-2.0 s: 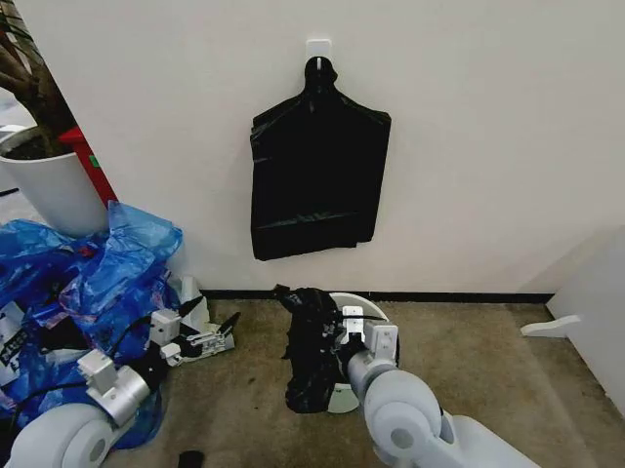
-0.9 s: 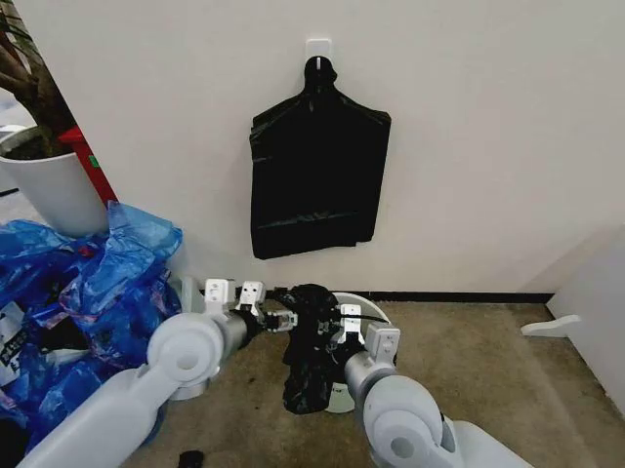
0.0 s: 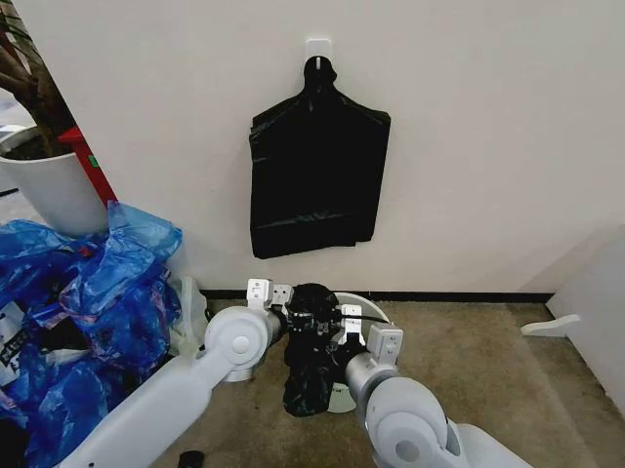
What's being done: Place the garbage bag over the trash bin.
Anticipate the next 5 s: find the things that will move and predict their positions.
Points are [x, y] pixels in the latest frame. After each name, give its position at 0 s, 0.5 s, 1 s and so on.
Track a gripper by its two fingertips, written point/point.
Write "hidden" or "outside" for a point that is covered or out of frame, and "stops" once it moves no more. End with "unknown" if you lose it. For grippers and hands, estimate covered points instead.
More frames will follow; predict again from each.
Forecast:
black garbage bag: [312, 349] [315, 344] [316, 346] [316, 347] [316, 346] [316, 345] [318, 343] [321, 331] [328, 304] [330, 296] [336, 294]
white trash bin: [347, 351] [344, 351] [344, 351] [344, 351] [344, 351] [345, 351] [346, 352] [347, 338] [347, 303] [325, 304] [324, 307]
robot's left gripper: [281, 314]/[316, 315] [279, 316]/[313, 317] [283, 320]/[317, 323] [283, 325]/[317, 327] [287, 331]/[320, 335] [298, 332]/[313, 334] [306, 333]/[306, 333] [307, 318]/[307, 318] [301, 285]/[302, 285] [276, 287]/[276, 287] [274, 285]/[275, 285]
robot's right gripper: [315, 315]/[315, 315] [323, 309]/[322, 309] [320, 309]/[320, 309] [319, 309]/[319, 309] [322, 308]/[322, 308] [325, 309]/[325, 309] [328, 309]/[328, 309] [338, 299]/[337, 299] [360, 278]/[360, 278] [388, 255]/[387, 255] [409, 255]/[408, 255]

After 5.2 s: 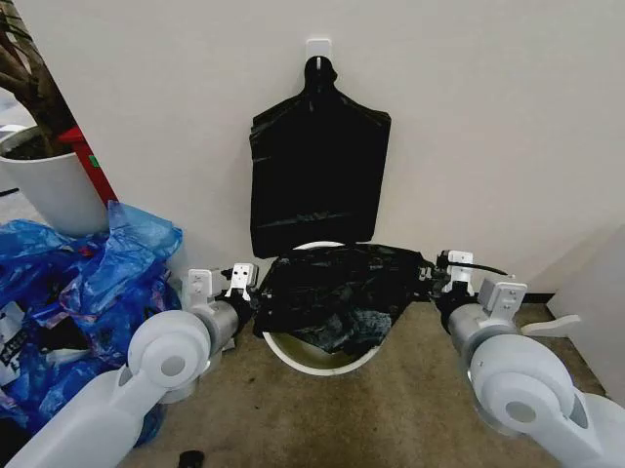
black garbage bag: [338, 293] [344, 305] [339, 301] [330, 294] [327, 279] [324, 263] [324, 266] [324, 267] [321, 267] [321, 270] [322, 273]
white trash bin: [323, 308] [339, 322] [328, 310] [319, 301] [316, 285] [312, 269] [314, 270] [314, 271] [312, 269] [310, 263] [313, 263]
robot's left gripper: [277, 286]/[277, 286] [292, 297]/[292, 297] [283, 292]/[283, 292] [275, 287]/[275, 287] [266, 268]/[267, 268] [265, 261]/[265, 261] [266, 262]/[267, 262] [265, 264]/[265, 263] [265, 262]/[266, 262] [261, 255]/[261, 255] [263, 257]/[264, 257]
robot's right gripper: [417, 260]/[417, 260] [408, 281]/[407, 281] [414, 267]/[403, 265] [435, 256]/[401, 248] [423, 304]/[393, 275] [391, 315]/[365, 285] [370, 313]/[349, 287] [361, 305]/[352, 294] [357, 304]/[357, 304] [369, 315]/[369, 315] [362, 319]/[362, 319]

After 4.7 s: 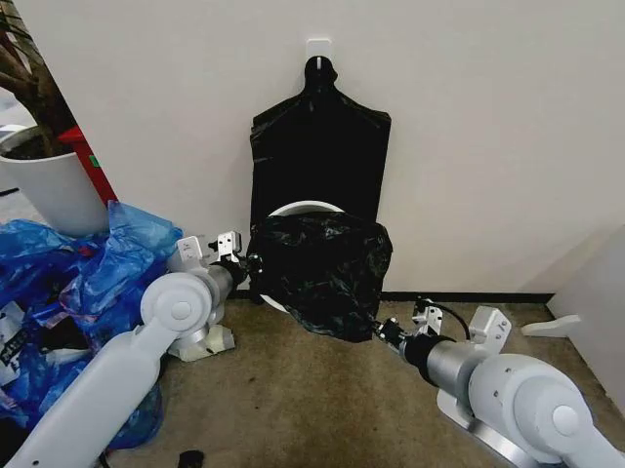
black garbage bag: [321, 272] [323, 274] [325, 275] [316, 278] [314, 276] [313, 281] [311, 284] [309, 286] [315, 290] [323, 295] [331, 299]
white trash bin: [311, 260] [314, 265] [318, 265] [311, 267] [306, 264] [303, 266] [302, 268] [300, 270] [307, 274] [317, 279] [326, 284]
robot's left gripper: [262, 253]/[262, 253] [266, 259]/[266, 259] [267, 258]/[267, 258] [258, 258]/[258, 258] [253, 257]/[254, 257] [253, 261]/[253, 261] [247, 260]/[247, 260] [250, 258]/[251, 258] [270, 235]/[271, 235] [278, 248]/[278, 248] [283, 259]/[284, 259]
robot's right gripper: [370, 321]/[370, 321] [360, 317]/[360, 317] [374, 316]/[373, 316] [383, 332]/[373, 326] [407, 344]/[376, 330] [396, 346]/[362, 328] [375, 337]/[342, 326] [373, 259]/[334, 279] [370, 234]/[337, 269] [374, 233]/[344, 266] [367, 245]/[344, 269]

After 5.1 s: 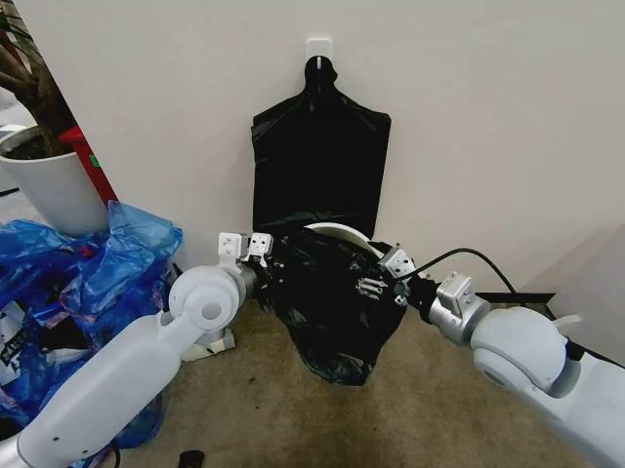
black garbage bag: [333, 300] [333, 302] [335, 304] [339, 305] [342, 308] [345, 297] [339, 293] [329, 299] [326, 291] [323, 285] [324, 281]
white trash bin: [328, 285] [329, 288] [332, 294] [336, 301] [340, 302] [344, 287] [339, 285] [328, 292] [325, 284] [321, 282] [323, 277]
robot's left gripper: [283, 259]/[283, 259] [284, 260]/[285, 260] [286, 263]/[287, 263] [291, 265]/[292, 265] [302, 256]/[302, 256] [307, 250]/[307, 250] [298, 252]/[299, 252] [285, 271]/[285, 271] [282, 268]/[283, 268] [280, 265]/[280, 265] [281, 263]/[281, 263]
robot's right gripper: [366, 245]/[346, 265] [359, 249]/[357, 251] [373, 240]/[373, 240] [390, 242]/[390, 242] [397, 263]/[397, 263] [397, 269]/[397, 269] [408, 243]/[397, 256] [426, 235]/[402, 253] [433, 252]/[413, 258] [397, 318]/[391, 311] [382, 309]/[374, 301]

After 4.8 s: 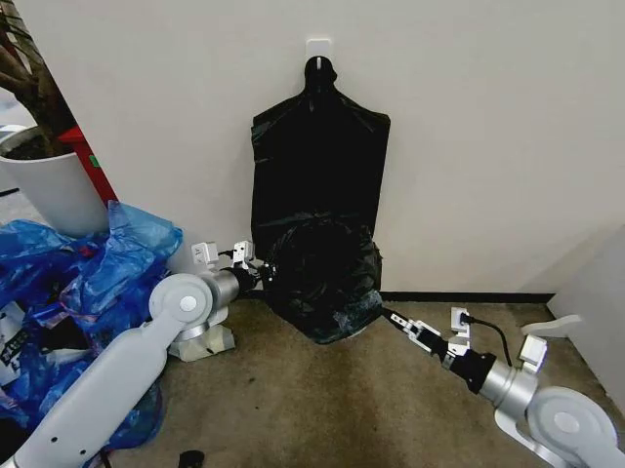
black garbage bag: [323, 281] [326, 281] [328, 283] [336, 287] [341, 293] [333, 292] [318, 308] [337, 321] [353, 331] [366, 335] [374, 335]
white trash bin: [321, 278] [325, 276] [327, 279] [337, 279] [342, 283] [333, 285] [318, 302] [337, 313] [354, 323] [367, 330] [376, 330]
robot's left gripper: [280, 263]/[280, 263] [283, 263]/[283, 263] [284, 264]/[285, 264] [292, 268]/[293, 268] [295, 271]/[296, 271] [286, 267]/[287, 267] [275, 283]/[275, 283] [295, 290]/[296, 290] [313, 299]/[313, 299] [329, 298]/[329, 298] [335, 298]/[335, 299]
robot's right gripper: [389, 315]/[381, 307] [375, 310]/[369, 307] [373, 313]/[373, 313] [387, 337]/[387, 337] [399, 345]/[399, 345] [398, 366]/[388, 371] [438, 299]/[406, 310] [418, 289]/[393, 287] [363, 303]/[357, 303] [359, 315]/[359, 315] [358, 313]/[358, 313]

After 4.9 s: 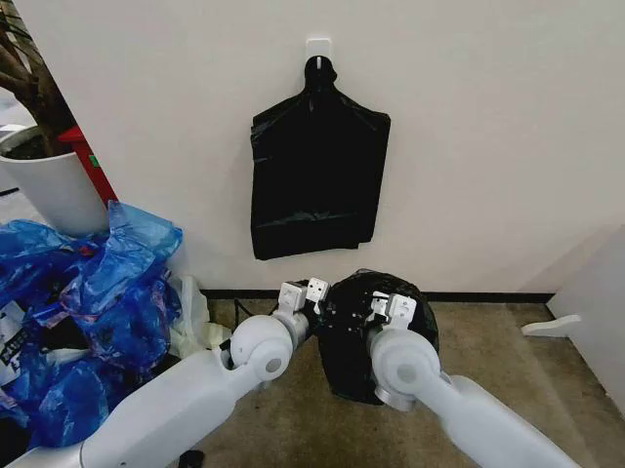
black garbage bag: [374, 335] [376, 333] [379, 331] [373, 328] [368, 324] [366, 321] [360, 321] [354, 322] [353, 323] [365, 326] [369, 329]
white trash bin: [376, 331] [377, 330] [379, 329] [373, 325] [369, 321] [367, 318] [361, 317] [355, 316] [353, 316] [366, 321] [370, 323]
robot's left gripper: [335, 298]/[335, 298] [328, 291]/[329, 292] [333, 290]/[334, 291] [332, 288]/[333, 289] [319, 284]/[319, 284] [322, 282]/[322, 283] [327, 279]/[328, 279] [317, 283]/[318, 284] [308, 287]/[309, 287] [325, 291]/[326, 291] [315, 282]/[316, 282]
robot's right gripper: [357, 314]/[357, 314] [357, 313]/[357, 313] [357, 313]/[357, 313] [355, 313]/[355, 313] [355, 312]/[355, 312] [370, 314]/[370, 314] [379, 312]/[379, 312] [371, 311]/[371, 311] [352, 322]/[352, 322] [356, 317]/[356, 317] [355, 312]/[355, 312]

